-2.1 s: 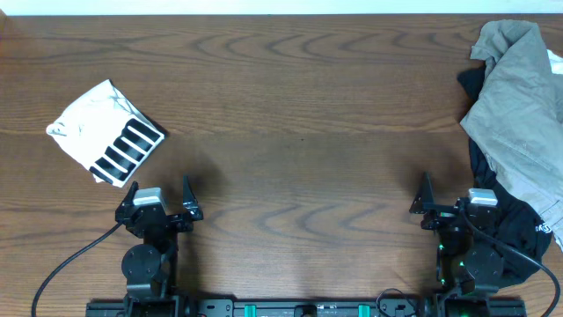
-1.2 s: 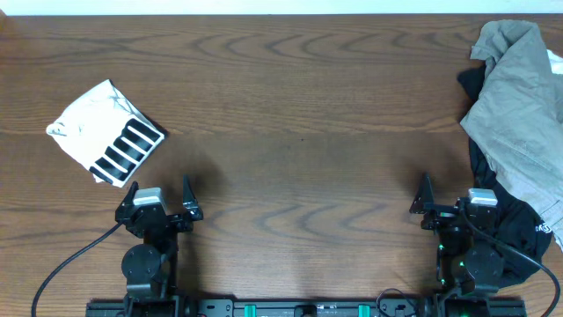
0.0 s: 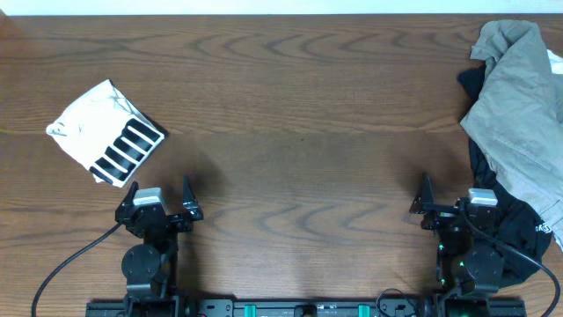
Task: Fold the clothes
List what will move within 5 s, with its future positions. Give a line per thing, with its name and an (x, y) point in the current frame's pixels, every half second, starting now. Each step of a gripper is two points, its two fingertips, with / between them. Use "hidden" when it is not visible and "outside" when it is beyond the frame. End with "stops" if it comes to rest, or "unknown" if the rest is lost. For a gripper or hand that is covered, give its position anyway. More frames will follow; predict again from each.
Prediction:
grey-green shorts: (523, 119) (523, 119) (523, 119) (523, 119) (523, 119) (524, 119) (516, 119) (476, 122) (443, 123) (438, 124) (435, 125)
robot's left gripper: (138, 184)/(185, 177) (138, 184)/(185, 177) (138, 184)/(185, 177) (140, 178)/(185, 169) (155, 179)/(198, 168) (160, 183)/(202, 172) (161, 183)/(203, 171) (161, 183)/(203, 171) (161, 183)/(203, 171) (192, 161)/(231, 156) (289, 133)/(322, 141)
robot's right gripper: (425, 173)/(474, 178) (425, 173)/(474, 178) (422, 174)/(470, 177) (426, 169)/(476, 171) (418, 138)/(467, 136) (449, 145)/(494, 144) (492, 158)/(492, 158) (424, 79)/(425, 79) (328, 104)/(346, 96) (393, 113)/(426, 110) (464, 125)/(505, 135)

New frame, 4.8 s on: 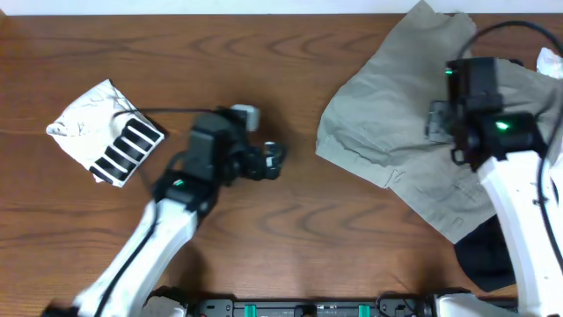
grey-green shorts: (435, 125) (435, 125) (417, 123) (347, 115) (329, 119) (329, 119) (329, 119) (329, 119) (308, 130) (290, 140) (282, 144)
robot's left gripper: (255, 139)/(291, 147) (314, 142)/(346, 149) (319, 143)/(320, 143) (229, 88)/(229, 88) (185, 82)/(205, 73) (257, 156)/(284, 147) (287, 220)/(318, 209) (312, 222)/(332, 215) (279, 228)/(280, 228) (209, 221)/(209, 221) (206, 221)/(207, 220)
robot's right gripper: (443, 118)/(481, 124) (466, 131)/(508, 142) (467, 132)/(507, 141) (465, 131)/(506, 141) (463, 136)/(504, 146) (462, 138)/(503, 147) (465, 139)/(506, 149) (465, 138)/(507, 149) (465, 139)/(507, 150) (457, 144)/(501, 155) (420, 180)/(460, 189)

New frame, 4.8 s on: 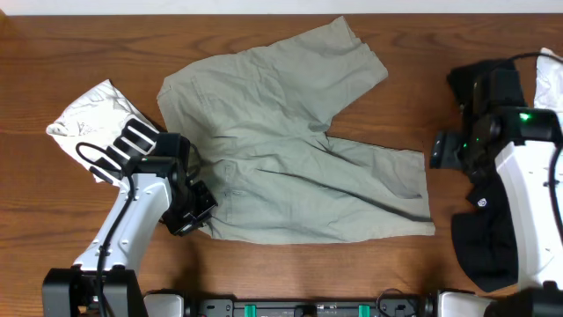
grey-green shorts: (282, 144) (282, 144) (281, 145) (280, 146) (278, 147) (274, 146) (268, 145) (269, 150) (274, 156) stops
robot's left gripper: (206, 221)/(207, 221) (206, 221)/(207, 220) (206, 226)/(207, 225) (205, 230)/(207, 229) (205, 231)/(206, 230) (205, 239)/(205, 238) (201, 242)/(202, 241) (203, 218)/(203, 217) (203, 218)/(204, 217) (197, 235)/(198, 235) (192, 235)/(193, 235)
robot's right gripper: (433, 162)/(476, 171) (400, 209)/(436, 220) (399, 216)/(432, 229) (400, 219)/(434, 235) (414, 228)/(415, 229) (425, 192)/(425, 192) (437, 177)/(437, 177) (461, 104)/(461, 104) (444, 144)/(450, 145) (422, 174)/(441, 178) (398, 190)/(415, 195)

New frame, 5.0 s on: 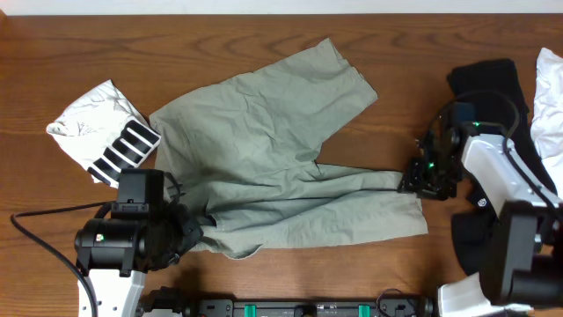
grey-green shorts: (274, 160) (274, 160) (274, 160) (274, 160) (274, 160) (274, 160) (277, 157) (281, 153) (283, 159) (285, 167) (290, 162)
robot's left gripper: (192, 235)/(193, 235) (192, 235)/(193, 235) (192, 235)/(193, 235) (192, 235)/(193, 235) (192, 236)/(193, 235) (192, 236)/(193, 235) (191, 236)/(192, 236) (191, 238)/(192, 237) (210, 258)/(211, 257) (216, 266)/(217, 266) (186, 212)/(187, 211)
robot's right gripper: (398, 190)/(415, 195) (394, 194)/(411, 200) (398, 191)/(415, 202) (393, 195)/(405, 202) (398, 197)/(402, 200) (392, 188)/(407, 200) (401, 203)/(401, 203) (421, 158)/(421, 158) (459, 147)/(459, 147) (472, 145)/(472, 145) (428, 99)/(428, 99)

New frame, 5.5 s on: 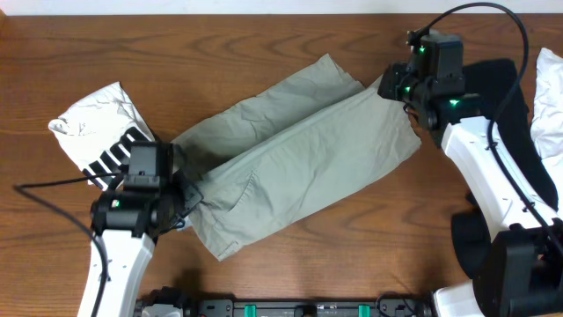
grey-green shorts: (296, 155) (296, 154) (296, 154) (297, 152) (299, 151) (300, 149) (312, 150) (314, 155) (297, 168) (289, 166) (284, 165)
robot's left gripper: (184, 199)/(185, 199) (209, 201)/(210, 200) (208, 218)/(230, 203) (198, 223)/(217, 208) (200, 214)/(211, 206) (229, 195)/(230, 194) (247, 210)/(247, 210) (220, 234)/(220, 234) (202, 235)/(203, 235) (188, 221)/(189, 220) (194, 218)/(195, 218)
robot's right gripper: (388, 71)/(388, 71) (390, 80)/(390, 80) (390, 83)/(390, 83) (390, 85)/(390, 85) (390, 85)/(390, 85) (404, 80)/(404, 80) (470, 77)/(470, 77) (476, 72)/(476, 72) (402, 62)/(402, 62) (358, 54)/(358, 54) (334, 60)/(334, 60)

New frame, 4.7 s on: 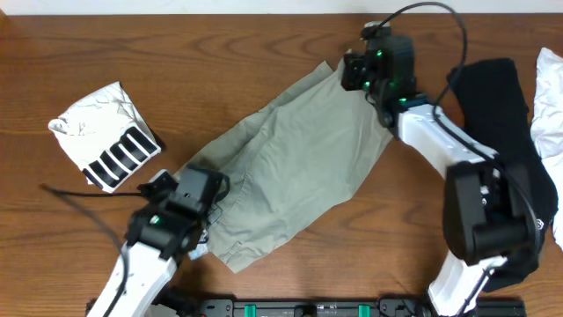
grey-green shorts: (285, 165) (283, 165) (282, 166) (282, 166) (282, 166) (284, 166) (293, 166) (301, 160) (306, 158) (309, 157) (305, 153)
robot's left gripper: (194, 213)/(195, 213) (188, 218)/(190, 216) (179, 217)/(196, 199) (158, 216)/(176, 197) (191, 185)/(201, 178) (215, 224)/(226, 217) (206, 216)/(219, 209) (205, 164)/(218, 162) (204, 158)/(225, 157) (200, 166)/(226, 164) (200, 167)/(226, 165)
robot's right gripper: (346, 56)/(346, 56) (333, 65)/(333, 65) (318, 81)/(351, 80) (332, 82)/(367, 79) (344, 83)/(375, 76) (334, 112)/(357, 107) (363, 143)/(381, 142) (379, 158)/(398, 162) (390, 145)/(419, 155) (397, 156)/(427, 167) (383, 147)/(410, 156)

